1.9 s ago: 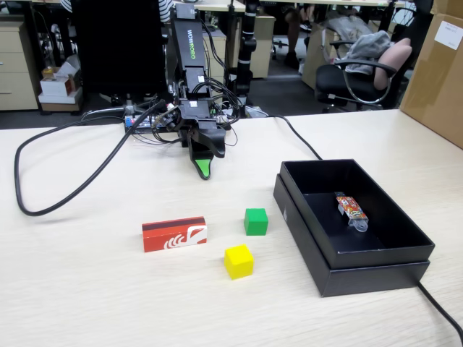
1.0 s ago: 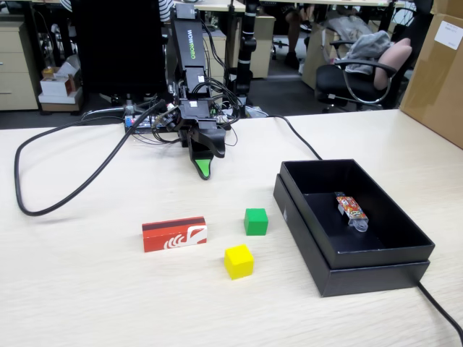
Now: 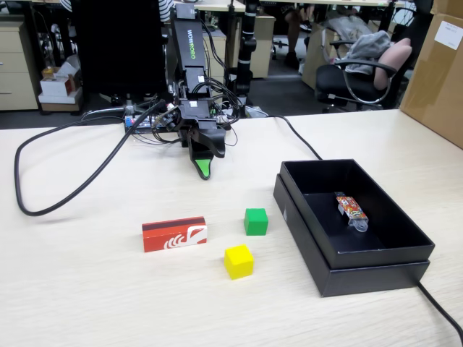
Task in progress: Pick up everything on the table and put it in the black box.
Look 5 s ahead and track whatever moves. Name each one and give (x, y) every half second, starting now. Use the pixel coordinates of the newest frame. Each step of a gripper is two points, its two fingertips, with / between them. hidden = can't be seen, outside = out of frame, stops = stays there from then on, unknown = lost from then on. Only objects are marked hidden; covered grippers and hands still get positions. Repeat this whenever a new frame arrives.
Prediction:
green cube: (256, 222) (256, 222) (256, 222) (256, 222) (256, 222) (256, 222) (256, 222) (256, 222) (256, 222) (252, 220) (260, 143)
black robot gripper: (206, 179)/(221, 157) (211, 178)/(228, 155) (213, 177)/(231, 155) (217, 166)/(235, 149) (229, 152)/(247, 147) (245, 173)/(261, 178) (252, 216)/(259, 228) (255, 218)/(263, 234) (258, 220)/(266, 240) (253, 219)/(258, 236) (258, 143)/(271, 156)

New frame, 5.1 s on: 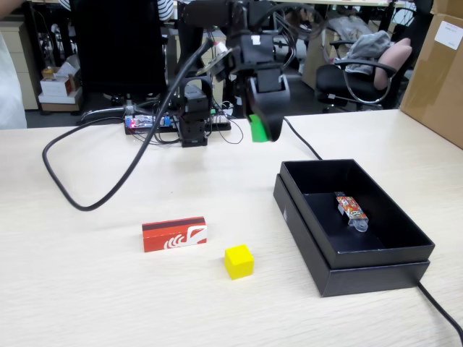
green cube: (262, 127) (312, 128) (312, 147) (327, 187) (336, 210) stops
red and white carton: (174, 234) (174, 234) (174, 235) (174, 235) (174, 235) (174, 235) (174, 234) (172, 230) (206, 194) (272, 146) (307, 159)
black robot gripper: (259, 128)/(273, 140) (310, 129)/(328, 140) (309, 148)/(326, 162) (291, 126)/(313, 125) (238, 137)/(257, 124) (184, 199)/(186, 210) (180, 221)/(181, 236) (180, 227)/(181, 242) (211, 193)/(217, 207) (272, 144)/(286, 155) (307, 155)/(324, 166)

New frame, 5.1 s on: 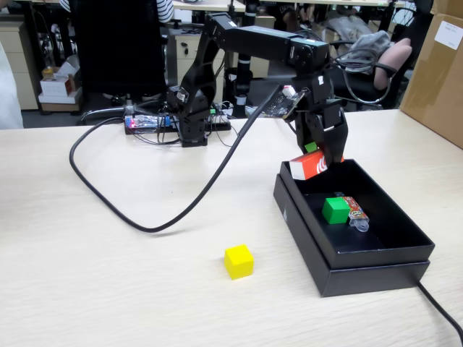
red and white carton: (316, 163) (317, 180) (318, 189) stops
yellow cube: (239, 262) (239, 262) (239, 262) (239, 262) (239, 262) (239, 262) (238, 257) (236, 248) (234, 240) stops
black robot gripper: (316, 158)/(333, 169) (320, 167)/(348, 173) (289, 180)/(315, 182) (242, 206)/(257, 213) (232, 234)/(244, 251) (231, 247)/(244, 270) (232, 250)/(242, 271) (239, 218)/(248, 232) (243, 183)/(256, 191) (230, 205)/(245, 217) (225, 227)/(238, 244)

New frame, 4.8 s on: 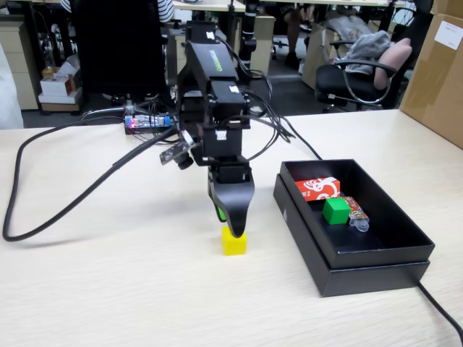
yellow cube: (234, 240) (234, 240) (232, 237) (249, 176) (324, 135) (313, 181) (325, 220) stops
black robot gripper: (224, 222)/(237, 236) (226, 233)/(238, 254) (226, 233)/(233, 252) (241, 179)/(251, 191) (313, 137)/(333, 146) (305, 181)/(321, 194) (304, 187)/(333, 196) (248, 195)/(268, 196) (221, 189)/(235, 185) (208, 178)/(218, 162) (209, 179)/(217, 160)

